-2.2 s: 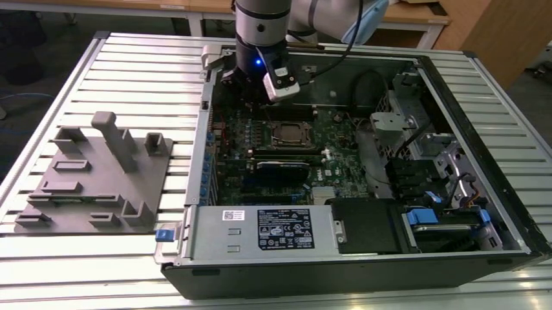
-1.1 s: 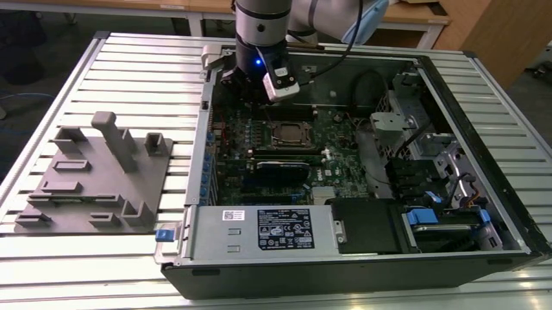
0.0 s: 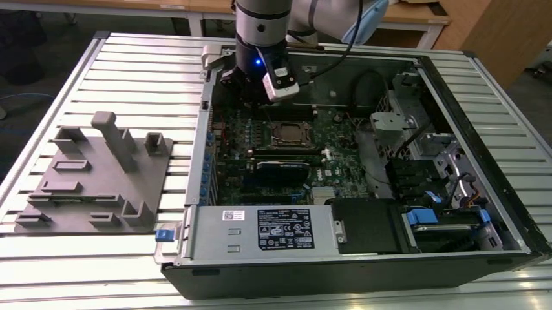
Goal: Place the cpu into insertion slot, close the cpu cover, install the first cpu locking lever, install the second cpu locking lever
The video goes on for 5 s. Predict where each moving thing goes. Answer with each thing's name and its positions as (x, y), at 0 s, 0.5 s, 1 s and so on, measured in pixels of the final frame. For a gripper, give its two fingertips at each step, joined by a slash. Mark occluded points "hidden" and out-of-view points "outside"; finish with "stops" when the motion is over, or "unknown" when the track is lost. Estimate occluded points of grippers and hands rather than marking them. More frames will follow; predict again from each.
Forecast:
gripper: (255, 118)/(255, 118) (255, 118)/(254, 118) (253, 118)/(253, 118) (251, 118)/(251, 118) (251, 115)/(251, 115) (251, 110)/(251, 110) (251, 108)/(251, 108) (251, 107)/(251, 107) (254, 107)/(254, 107) (259, 107)/(259, 107) (266, 107)/(266, 107)

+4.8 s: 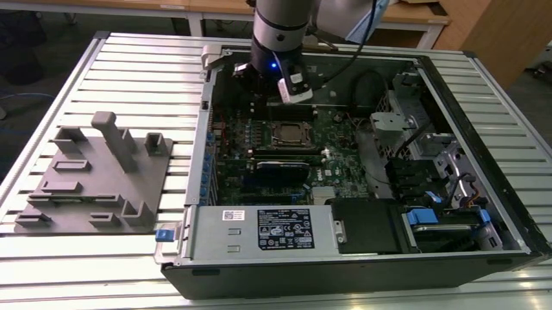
metal cpu locking lever: (273, 110) (278, 111) (281, 112) stops
gripper: (263, 107)/(263, 107) (270, 107)/(270, 107) (273, 107)/(273, 107) (274, 108)/(274, 108) (277, 108)/(277, 108) (277, 109)/(277, 108) (282, 109)/(282, 109) (284, 110)/(284, 110) (285, 111)/(285, 111) stops

